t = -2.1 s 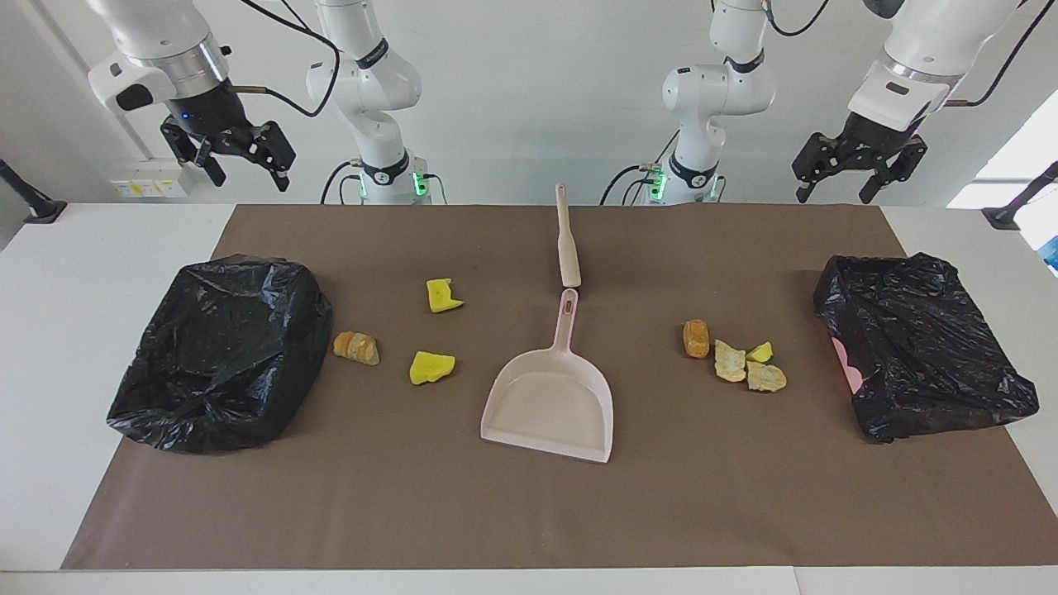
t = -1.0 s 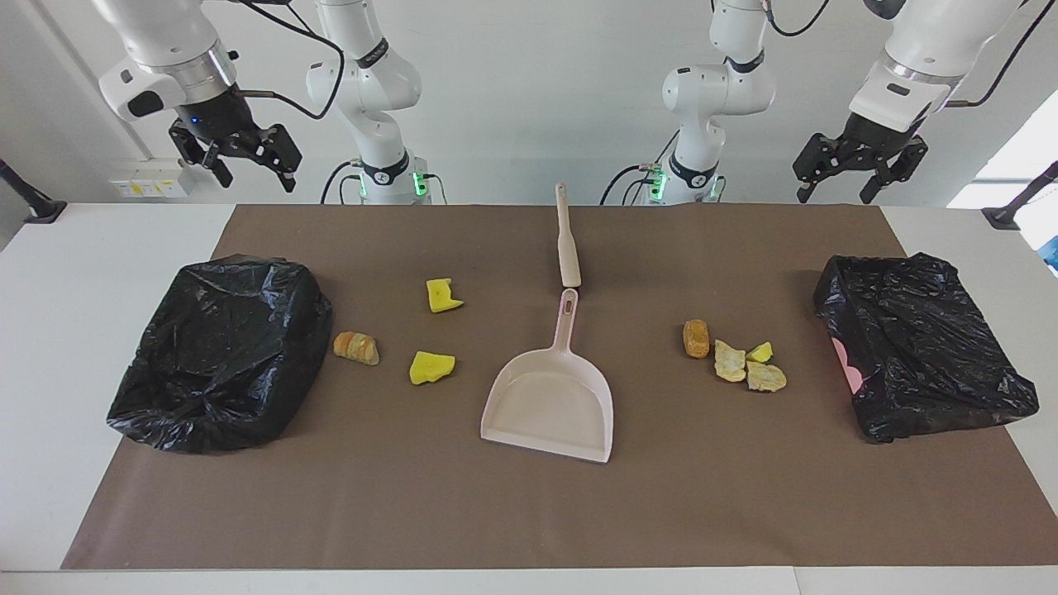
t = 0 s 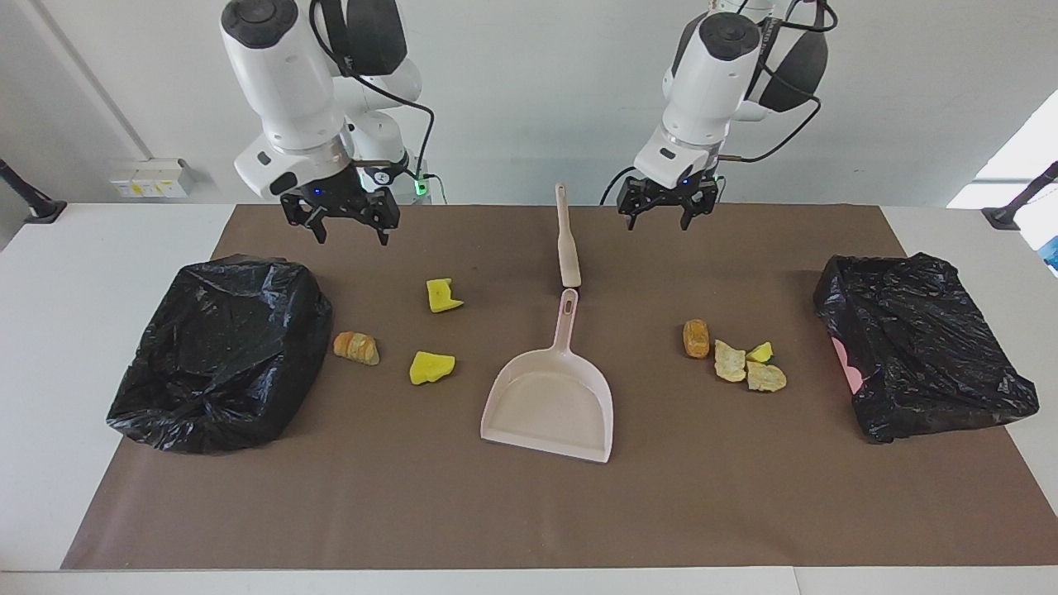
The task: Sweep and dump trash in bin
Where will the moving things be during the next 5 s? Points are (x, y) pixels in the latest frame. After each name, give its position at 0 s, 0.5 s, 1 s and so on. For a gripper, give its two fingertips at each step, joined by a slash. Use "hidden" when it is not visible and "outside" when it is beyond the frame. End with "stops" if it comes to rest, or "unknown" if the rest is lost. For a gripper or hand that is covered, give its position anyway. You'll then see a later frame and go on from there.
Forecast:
pink dustpan: (550, 393) (550, 393) (550, 393) (550, 393) (550, 393) (548, 393) (535, 389) (540, 369) (547, 341) (535, 315) (547, 306)
beige hand brush: (567, 241) (567, 241) (567, 241) hidden hidden hidden (693, 231) (769, 265) (820, 322) (789, 348) (740, 331)
pale bread piece: (729, 360) (729, 360) (729, 360) (729, 360) (729, 360) (729, 360) (729, 360) (729, 360) (729, 360) (724, 360) (696, 358)
pale bread piece: (765, 377) (765, 377) (765, 377) (765, 377) (765, 377) (765, 377) (765, 377) (765, 377) (765, 377) (757, 373) (721, 366)
yellow sponge piece: (760, 352) (760, 352) (760, 352) (760, 352) (760, 352) (760, 352) (760, 352) (760, 352) (760, 352) (754, 349) (721, 341)
left gripper: (319, 241)/(384, 243) (418, 292)/(477, 298) (489, 316)/(542, 328) (538, 322)/(586, 337) (549, 329)/(588, 340) (550, 329)/(578, 338) (544, 320)/(564, 326) (521, 301)/(539, 301) (488, 291)/(503, 284) (467, 292)/(478, 280) (493, 302)/(497, 286)
right gripper: (630, 228)/(684, 228) (563, 217)/(612, 221) (551, 215)/(590, 219) (554, 215)/(577, 218) (561, 212)/(578, 214) (598, 200)/(614, 202) (662, 191)/(679, 191) (749, 223)/(766, 222) (795, 283)/(812, 280) (767, 309)/(783, 306) (720, 293)/(737, 290)

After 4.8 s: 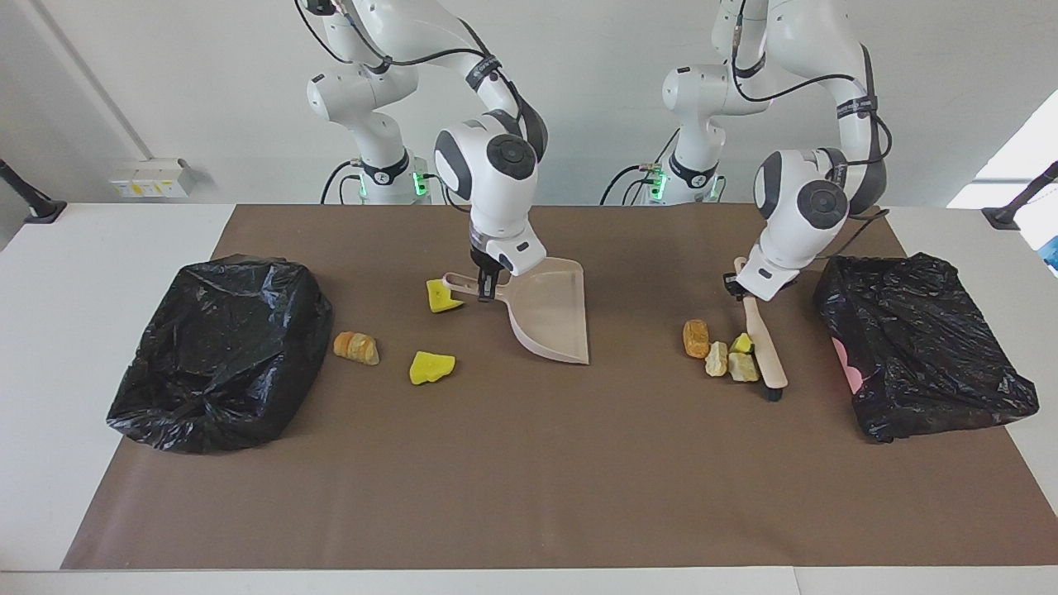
pink dustpan: (539, 306) (563, 307) (570, 307) (570, 308) (558, 312) (548, 301) (544, 294) (549, 293) (562, 294) (560, 296) (546, 301)
beige hand brush: (760, 334) (700, 325) (647, 301) (619, 286) (647, 258) (669, 235) (661, 231) (639, 247) (618, 267) (606, 265) (644, 267)
brown bread roll: (696, 337) (662, 318) (629, 286) (631, 273) (622, 273) (624, 273) (625, 273) (621, 274) (590, 284) (575, 283) (564, 291)
pale bread piece: (716, 359) (657, 357) (623, 352) (604, 348) (593, 353) (588, 338) (585, 329) (592, 326) (601, 329) (573, 326) (557, 333)
pale bread piece: (742, 367) (681, 364) (638, 350) (605, 331) (603, 332) (603, 320) (604, 313) (607, 309) (608, 311) (591, 313) (581, 321)
yellow sponge piece: (742, 344) (680, 336) (626, 319) (587, 303) (568, 287) (556, 276) (550, 269) (555, 268) (562, 271) (558, 270) (544, 274)
left gripper: (484, 301)/(489, 284) (508, 305)/(512, 288) (516, 306)/(519, 289) (515, 306)/(518, 289) (502, 306)/(507, 289) (495, 301)/(500, 284) (494, 298)/(499, 282) (499, 296)/(504, 281) (509, 296)/(514, 281) (508, 296)/(513, 281) (490, 299)/(495, 283)
right gripper: (739, 297)/(756, 294) (685, 284)/(702, 283) (639, 266)/(655, 266) (615, 246)/(630, 247) (638, 217)/(655, 217) (644, 202)/(658, 197) (631, 203)/(645, 197) (615, 220)/(630, 216) (600, 235)/(615, 232) (599, 226)/(616, 226) (630, 226)/(647, 226)

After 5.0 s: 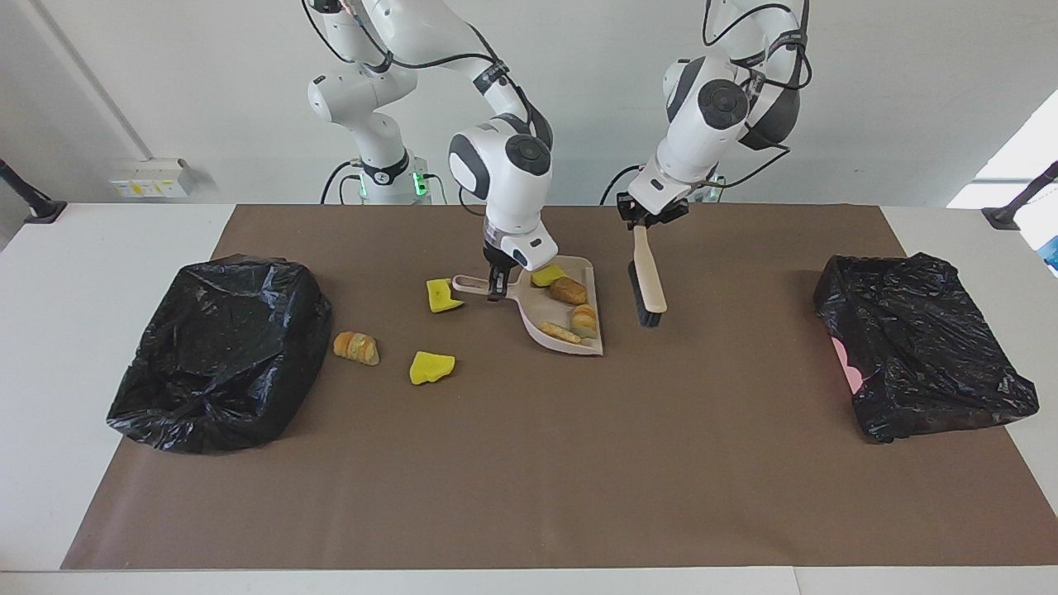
pink dustpan: (549, 301) (483, 303) (389, 310) (284, 318) (183, 310) (161, 299) (147, 288) (127, 276) (122, 273) (177, 286) (273, 304)
beige hand brush: (645, 268) (621, 254) (583, 251) (569, 250) (563, 248) (558, 249) stops
brown bread roll: (567, 291) (507, 291) (420, 297) (314, 307) (224, 304) (235, 295) (258, 286) (261, 284) (261, 284) (261, 284) hidden
pale bread piece: (560, 332) (494, 340) (396, 351) (267, 360) (167, 350) (183, 349) (212, 349) (188, 386) (177, 400) stops
pale bread piece: (584, 321) (521, 325) (432, 335) (311, 346) (214, 343) (225, 338) (246, 333) (248, 333) (248, 334) (248, 334) hidden
yellow sponge piece: (547, 274) (485, 272) (399, 277) (298, 284) (213, 278) (202, 271) (199, 264) (194, 264) (198, 299) hidden (202, 316)
left gripper: (494, 299)/(499, 283) (414, 300)/(419, 283) (300, 305)/(308, 287) (177, 298)/(190, 283) (83, 280)/(95, 263) (70, 269)/(80, 252) (65, 259)/(74, 243) (40, 243)/(50, 226) (31, 239)/(41, 220) (92, 261)/(102, 243) (177, 277)/(189, 261)
right gripper: (632, 226)/(648, 226) (604, 216)/(621, 215) (569, 218)/(584, 216) (555, 217)/(571, 215) (548, 215)/(564, 215) (550, 226)/(580, 224) (553, 238)/(598, 235) (630, 254)/(680, 248) (715, 265)/(767, 259) (773, 254)/(826, 249) (787, 227)/(847, 222)

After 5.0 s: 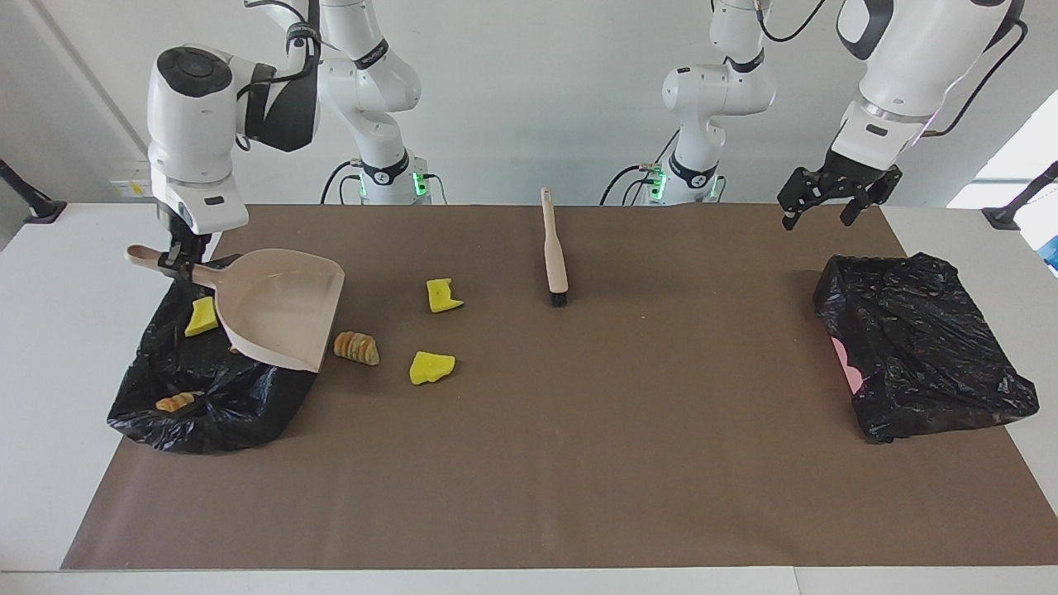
pink dustpan: (268, 302) (363, 343) (439, 354) (496, 356) (537, 382) (541, 395) stops
left gripper: (172, 276)/(183, 259) (275, 302)/(290, 290) (384, 300)/(401, 290) (470, 293)/(490, 290) (526, 320)/(546, 320) (525, 333)/(566, 335) (522, 298)/(575, 298) (531, 253)/(581, 251) (533, 232)/(575, 230) (534, 227)/(566, 226) (541, 221)/(559, 221)
right gripper: (787, 228)/(846, 223) (790, 212)/(853, 210) (793, 212)/(854, 210) (795, 212)/(858, 210) (795, 212)/(858, 210) (801, 213)/(862, 211) (826, 213)/(884, 209) stops

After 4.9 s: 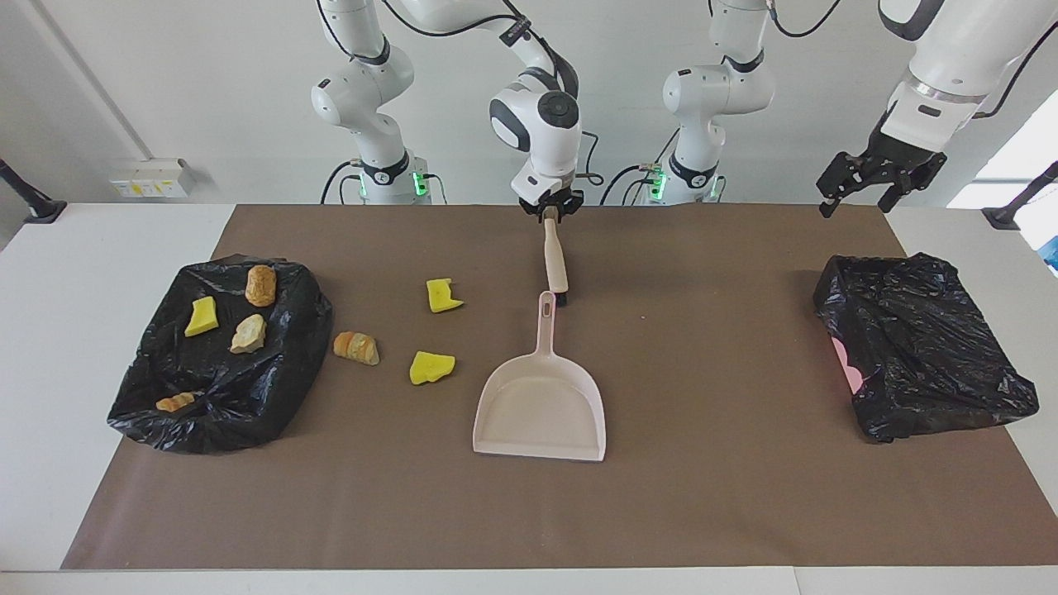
pink dustpan: (541, 395) (541, 395) (541, 395) (541, 395) (541, 395) (541, 395) (541, 395) (538, 397) (535, 399) (579, 397) (606, 364)
beige hand brush: (554, 251) (552, 248) (484, 260) (411, 277) (354, 296) (349, 304) (377, 308) (388, 294) (393, 277) (412, 259) (442, 267)
striped croissant piece: (355, 347) (355, 347) (355, 347) (355, 347) (355, 347) (366, 348) (400, 352) (423, 352) (441, 352) stops
yellow sponge wedge: (431, 367) (431, 367) (431, 367) (431, 367) (431, 367) (431, 367) (433, 367) (446, 372) (460, 377) stops
left gripper: (541, 221)/(559, 221) (542, 217)/(559, 217) (484, 224)/(500, 226) (422, 235)/(436, 239) (369, 254)/(384, 259) (356, 267)/(371, 271) (373, 267)/(388, 270) (384, 252)/(399, 256) (391, 236)/(405, 239) (414, 219)/(429, 223) (449, 227)/(464, 234)
right gripper: (825, 217)/(884, 212) (828, 225)/(889, 221) (756, 239)/(819, 239) (660, 265)/(722, 269) (559, 302)/(615, 309) (533, 316)/(586, 324) (530, 315)/(580, 323) (533, 320)/(570, 327) (543, 328)/(565, 333) (608, 325)/(626, 331) (658, 305)/(672, 319)

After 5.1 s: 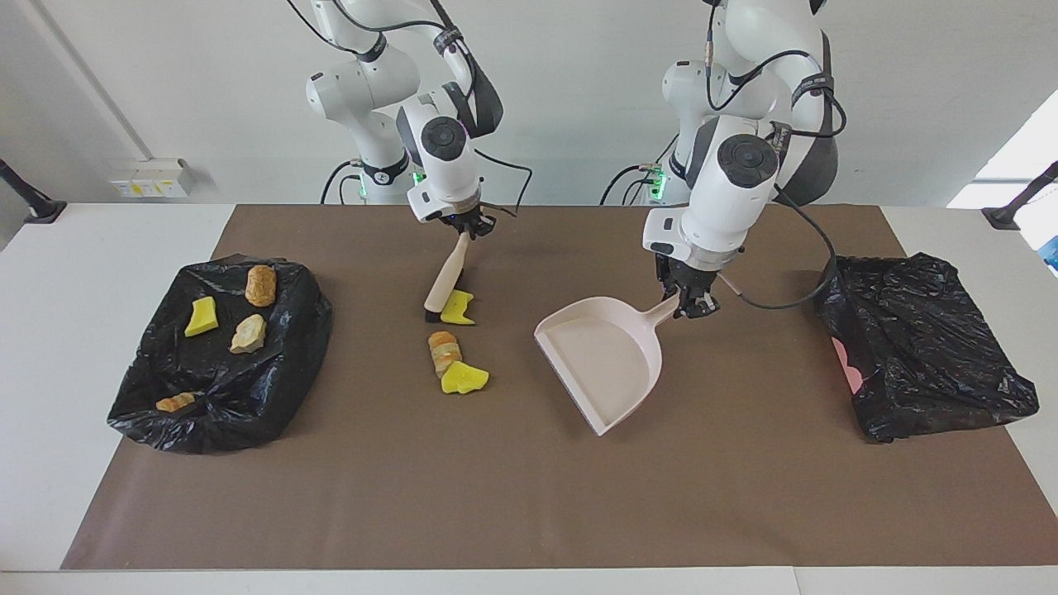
pink dustpan: (610, 354) (601, 340) (594, 331) (592, 332) (593, 339) stops
beige hand brush: (450, 271) (484, 282) (477, 301) (425, 327) (436, 335) (512, 316) (536, 306) (501, 329) (537, 352) (543, 351) (505, 349)
striped croissant piece: (445, 352) (445, 352) (445, 352) (445, 352) (469, 345) (541, 326) (573, 317) stops
notched yellow sponge piece: (456, 307) (496, 326) (521, 337) (521, 337) (537, 335) (585, 327) (608, 329) stops
yellow sponge wedge: (463, 378) (463, 378) (463, 378) (463, 378) (484, 378) (545, 378) (571, 378) (572, 378) (584, 368) (589, 360) (595, 362)
left gripper: (458, 231)/(473, 238) (489, 242)/(505, 247) (479, 257)/(495, 262) (420, 282)/(436, 284) (423, 293)/(439, 291) (493, 276)/(508, 272) (516, 268)/(531, 264) (482, 289)/(498, 286) (510, 316)/(526, 310) (514, 321)/(529, 314) (479, 312)/(494, 305)
right gripper: (668, 299)/(681, 316) (658, 292)/(670, 309) (649, 286)/(661, 303) stops

